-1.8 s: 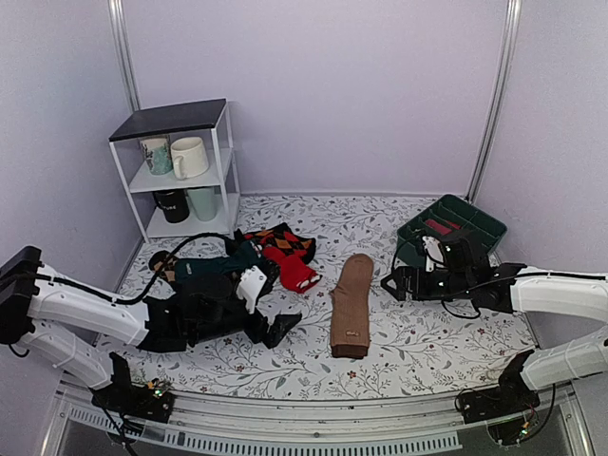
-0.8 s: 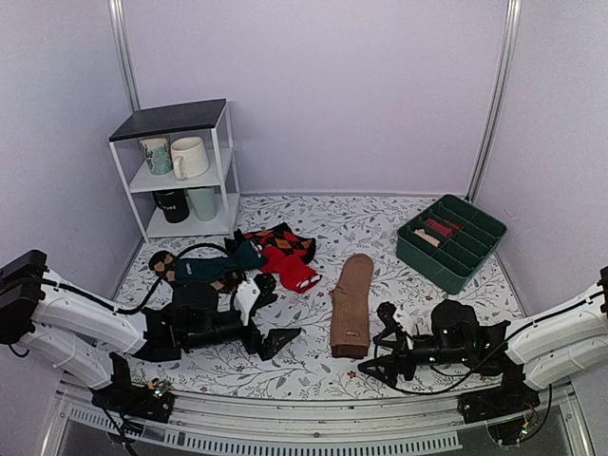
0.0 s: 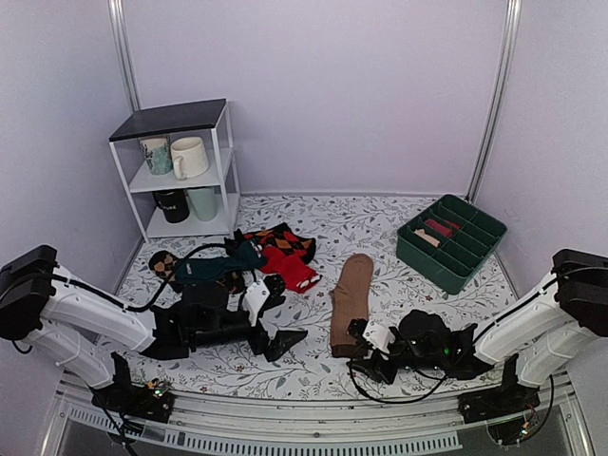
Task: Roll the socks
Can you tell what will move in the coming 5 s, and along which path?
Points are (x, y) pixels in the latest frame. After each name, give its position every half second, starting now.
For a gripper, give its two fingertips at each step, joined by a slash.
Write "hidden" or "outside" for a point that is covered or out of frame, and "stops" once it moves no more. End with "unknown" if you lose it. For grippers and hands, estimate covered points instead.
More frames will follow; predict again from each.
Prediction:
robot's left gripper: (284, 299)/(306, 333) (285, 301)/(306, 335) (291, 313)/(302, 350) (324, 333)/(323, 368) (333, 341)/(331, 370) (334, 343)/(334, 363) (336, 351)/(336, 352) (330, 352)/(330, 352) (329, 356)/(329, 356) stops
robot's right gripper: (348, 364)/(356, 344) (347, 359)/(353, 347) (348, 354)/(348, 354) (345, 354)/(345, 354) (345, 356)/(345, 356) (346, 357)/(346, 357) (344, 358)/(347, 356) (367, 357)/(374, 346) (345, 362)/(353, 345) (338, 369)/(344, 351) (342, 357)/(343, 355)

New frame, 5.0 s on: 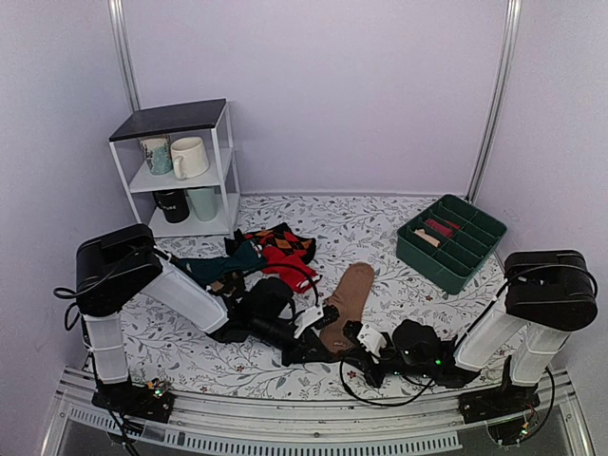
brown ribbed socks: (346, 313) (345, 318) (345, 321) (346, 321) (346, 321) (346, 321) (346, 321) (346, 321) (342, 325) stops
robot's left gripper: (329, 358)/(329, 358) (301, 323)/(308, 354) (310, 349)/(309, 382) (320, 356)/(318, 384) (323, 354)/(323, 375) (326, 353)/(326, 370) (326, 357)/(326, 367) (325, 365)/(325, 365) (323, 370)/(323, 370) stops
robot's right gripper: (342, 356)/(342, 355) (340, 366)/(340, 366) (337, 364)/(337, 364) (339, 365)/(339, 365) (339, 365)/(339, 365) (339, 365)/(339, 365) (339, 366)/(339, 366) (340, 366)/(341, 366) (354, 367)/(357, 355) (343, 389)/(346, 370) (333, 384)/(336, 363)

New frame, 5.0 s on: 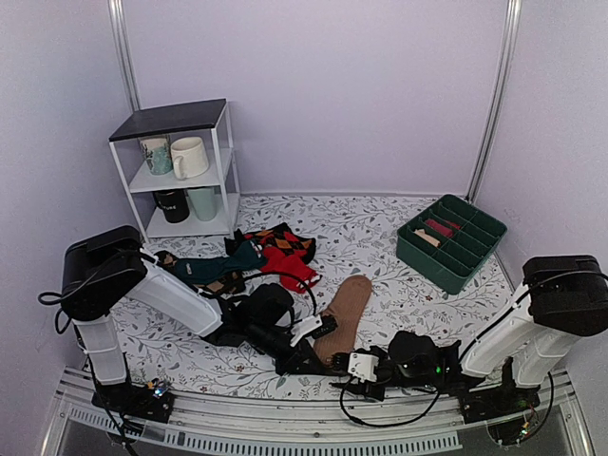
robot's left gripper: (322, 370)/(322, 370) (322, 370)/(322, 370) (317, 328)/(321, 344) (306, 356)/(305, 375) (318, 368)/(314, 385) (317, 361)/(314, 379) (325, 366)/(322, 384) (327, 367)/(325, 378) (330, 377)/(330, 378) (331, 380)/(331, 380) (329, 382)/(329, 383)
robot's right gripper: (333, 384)/(336, 363) (334, 371)/(334, 371) (339, 370)/(339, 370) (339, 374)/(339, 373) (339, 377)/(339, 376) (340, 379)/(340, 379) (340, 379)/(340, 379) (341, 380)/(341, 380) (340, 379)/(343, 376) (358, 374)/(362, 359) (349, 384)/(353, 365)

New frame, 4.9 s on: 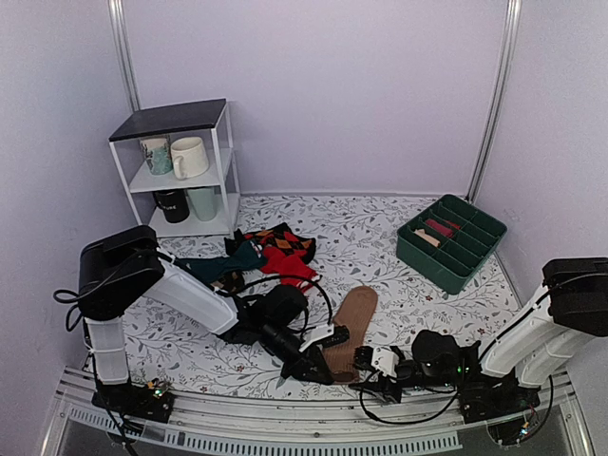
robot's left gripper: (329, 382)/(329, 383) (328, 383)/(328, 383) (328, 383)/(328, 383) (317, 365)/(318, 376) (317, 364)/(314, 383) (328, 374)/(323, 392) (330, 381)/(330, 382) (332, 383)/(332, 384) (330, 383)/(330, 383) (330, 383)/(330, 384) (314, 357)/(311, 382)
robot's right gripper: (349, 386)/(353, 367) (344, 387)/(347, 371) (344, 387)/(345, 381) (346, 384)/(347, 383) (347, 386)/(347, 386) (347, 389)/(347, 388) (347, 390)/(347, 389) (355, 368)/(362, 351) (344, 399)/(348, 377) (342, 388)/(343, 385) (346, 387)/(347, 384)

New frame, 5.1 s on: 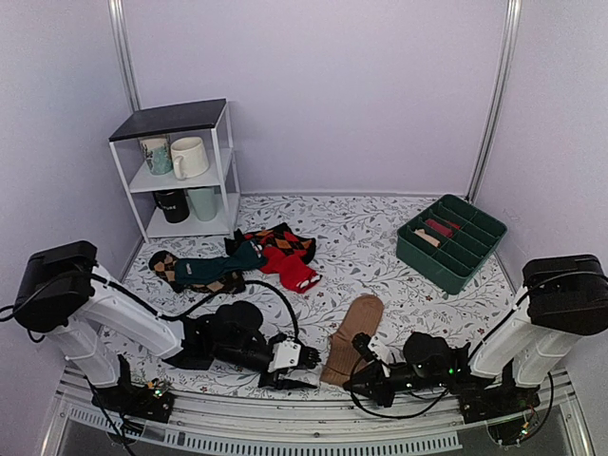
robot's left gripper: (320, 362)/(315, 387) (331, 369)/(325, 392) (330, 380)/(330, 382) (331, 383)/(331, 384) (325, 381)/(325, 382) (326, 381)/(326, 382) (327, 381)/(327, 382) (327, 381)/(327, 382) (327, 381)/(327, 382) (317, 359)/(316, 375) (326, 361)/(323, 380)
robot's right gripper: (346, 387)/(347, 385) (344, 390)/(345, 388) (343, 391)/(344, 390) (358, 377)/(367, 363) (349, 394)/(357, 373) (348, 397)/(355, 377) (345, 395)/(353, 376) (344, 394)/(351, 376) (346, 388)/(348, 382) (356, 384)/(357, 382) (346, 386)/(347, 385)

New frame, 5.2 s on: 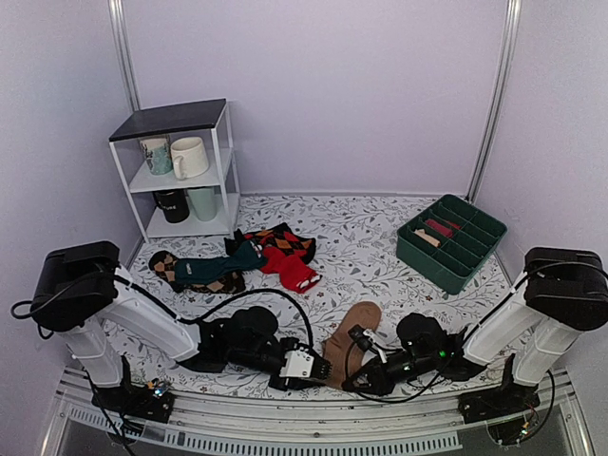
robot's left gripper: (328, 365)/(324, 384) (329, 374)/(327, 384) (332, 383)/(331, 384) (323, 385)/(323, 386) (324, 386)/(324, 387) (324, 386)/(324, 387) (311, 356)/(311, 377) (321, 367)/(317, 388) (322, 369)/(318, 389) (328, 377)/(328, 379) (328, 382)/(328, 383)
robot's right gripper: (345, 388)/(346, 387) (347, 388)/(348, 388) (349, 382)/(355, 374) (354, 394)/(359, 374) (343, 397)/(348, 375) (340, 392)/(341, 388) (345, 384)/(346, 382) (341, 385)/(341, 384) (341, 387)/(342, 386) (344, 385)/(347, 381) (359, 378)/(364, 361)

